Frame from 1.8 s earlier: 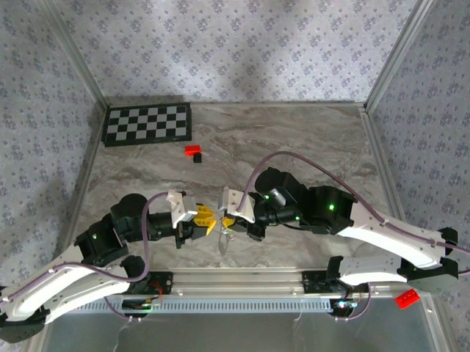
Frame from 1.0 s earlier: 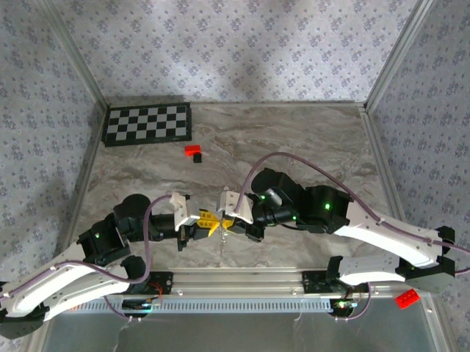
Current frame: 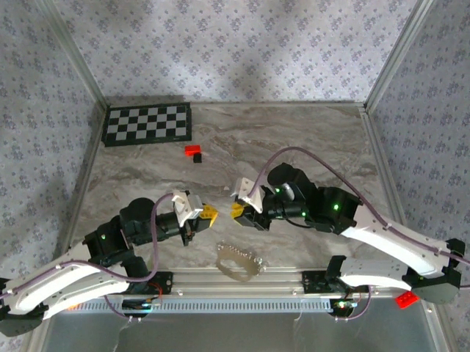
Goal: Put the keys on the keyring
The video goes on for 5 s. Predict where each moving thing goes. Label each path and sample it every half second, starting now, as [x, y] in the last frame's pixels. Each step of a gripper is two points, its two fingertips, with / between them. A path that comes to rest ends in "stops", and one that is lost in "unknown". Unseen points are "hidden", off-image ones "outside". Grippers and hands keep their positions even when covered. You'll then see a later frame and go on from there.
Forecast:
robot's left gripper: [217, 212]/[218, 212] [221, 217]/[222, 217] [223, 234]/[225, 237] [226, 232]/[228, 236] [221, 228]/[224, 231] [220, 226]/[222, 229] [217, 224]/[219, 227] [215, 223]/[217, 226] [223, 244]/[225, 247] [250, 258]/[251, 262] [266, 265]/[266, 267]
robot's right gripper: [231, 214]/[233, 209] [256, 235]/[267, 223] [268, 243]/[282, 239] [260, 257]/[269, 252] [257, 261]/[264, 256] [256, 260]/[260, 256] [255, 263]/[259, 259] [255, 263]/[259, 259] [261, 239]/[275, 234] [280, 219]/[298, 222] [285, 214]/[304, 218]

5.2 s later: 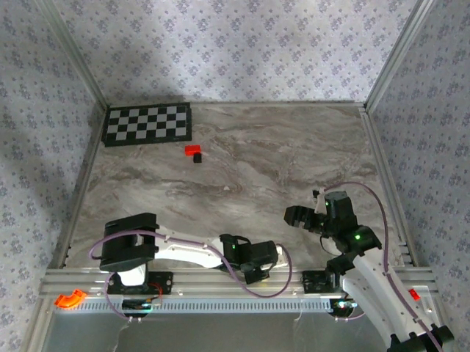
flat metal keyring holder with small rings: [239, 263] [238, 263] [235, 261] hidden hidden hidden [232, 261] [228, 257] [235, 250] [240, 244] [237, 236]
small silver key with green tag: hidden hidden [253, 261] hidden hidden hidden hidden hidden [245, 241] [241, 235] [238, 230]
robot's left gripper: [264, 267]/[265, 268] [260, 264]/[260, 264] [252, 247]/[252, 247] [246, 248]/[249, 259] [245, 260]/[246, 271] [254, 257]/[254, 266] [256, 260]/[256, 260] [251, 249]/[251, 249] [242, 235]/[242, 235] [235, 226]/[235, 226] [232, 222]/[232, 223]
robot's right gripper: [286, 213]/[304, 218] [286, 214]/[304, 218] [286, 214]/[304, 218] [285, 217]/[304, 222] [284, 218]/[303, 223] [284, 217]/[303, 223] [284, 218]/[303, 224] [284, 218]/[303, 224] [271, 221]/[288, 219] [254, 233]/[264, 216] [253, 226]/[258, 213]

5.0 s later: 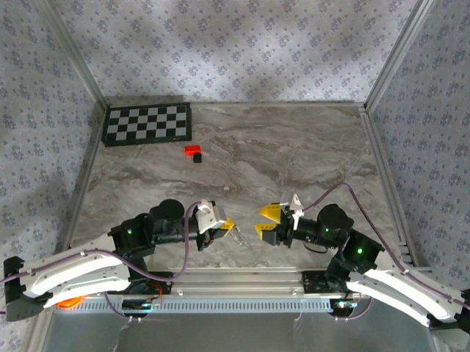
flat metal keyring holder with small rings: [237, 236] [232, 238] [232, 240] [236, 240] [236, 242] [235, 243] [233, 242] [239, 246] [239, 245] [236, 241] [234, 238]
robot's left gripper: [232, 223]/[232, 223] [232, 223]/[232, 223] [231, 225]/[231, 225] [231, 227]/[231, 227] [232, 227]/[232, 227] [233, 227]/[233, 227] [229, 218]/[231, 231] [222, 216]/[224, 227] [232, 221]/[233, 227] stops
robot's right gripper: [254, 225]/[259, 213] [248, 230]/[251, 217] [242, 235]/[244, 221] [238, 238]/[239, 226] [236, 236]/[237, 227] [235, 233]/[235, 229] [238, 228]/[238, 228] [240, 228]/[240, 228] [239, 228]/[239, 228] [239, 227]/[239, 227] [240, 232]/[242, 219]

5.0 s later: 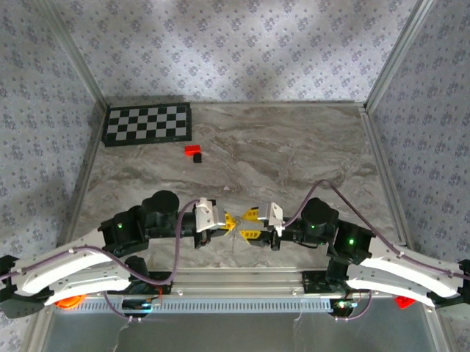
flat metal keyring holder with small rings: [234, 238] [238, 236] [235, 238] [236, 241] [237, 241] [237, 240] [239, 241] [237, 240] [241, 232] [239, 238] [243, 234]
small silver key with green tag: [238, 221] [239, 222] [239, 222] [240, 222] [242, 227] [243, 230] [242, 230] [241, 227] [238, 214] [240, 219] [243, 224]
robot's left gripper: [235, 222]/[235, 222] [235, 222]/[235, 222] [235, 222]/[235, 223] [235, 224]/[235, 224] [237, 222]/[237, 222] [236, 224]/[236, 225] [236, 226]/[236, 226] [236, 227]/[236, 227] [231, 212]/[233, 222] [235, 214]/[237, 220] [239, 215]/[240, 219]
robot's right gripper: [240, 232]/[242, 219] [243, 228]/[245, 220] [242, 223]/[243, 221] [242, 222]/[243, 222] [246, 228]/[250, 215] [243, 234]/[245, 221] [240, 232]/[241, 222] [240, 228]/[241, 227] [242, 216]/[242, 216] [244, 219]/[244, 219] [243, 220]/[243, 220]

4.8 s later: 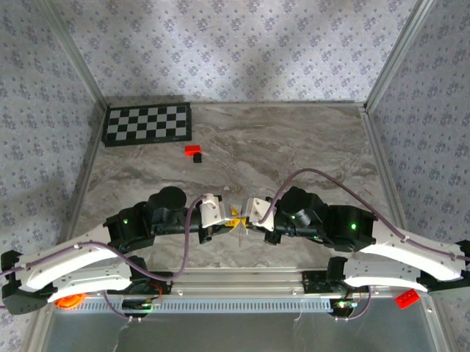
flat metal keyring holder with small rings: [241, 232] [245, 237] [240, 238] [239, 241] [238, 242] [235, 242] [233, 241] [236, 240] [242, 234] [241, 235] [237, 237]
robot's right gripper: [243, 219]/[243, 219] [244, 220]/[244, 219] [243, 219]/[243, 218] [241, 224]/[244, 213] [240, 226]/[242, 214] [240, 229]/[241, 220] [239, 228]/[241, 219] [240, 222]/[240, 222] [243, 221]/[243, 221] [241, 220]/[241, 219] [238, 220]/[238, 220]

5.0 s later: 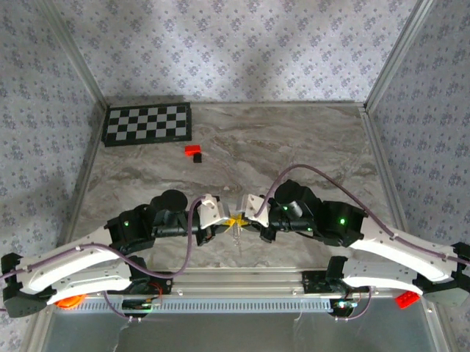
flat metal keyring holder with small rings: [237, 237] [235, 235] [235, 235] [239, 235] [240, 238] [231, 241] [231, 240] [232, 239] [238, 241] [237, 245] [234, 247]
robot's right gripper: [238, 220]/[238, 220] [237, 225]/[237, 220] [244, 226]/[245, 219] [243, 226]/[245, 216] [242, 220]/[243, 217] [239, 219]/[239, 219] [239, 220]/[239, 220] [239, 229]/[240, 222] [246, 230]/[248, 215] [239, 229]/[240, 219] [239, 225]/[239, 225]

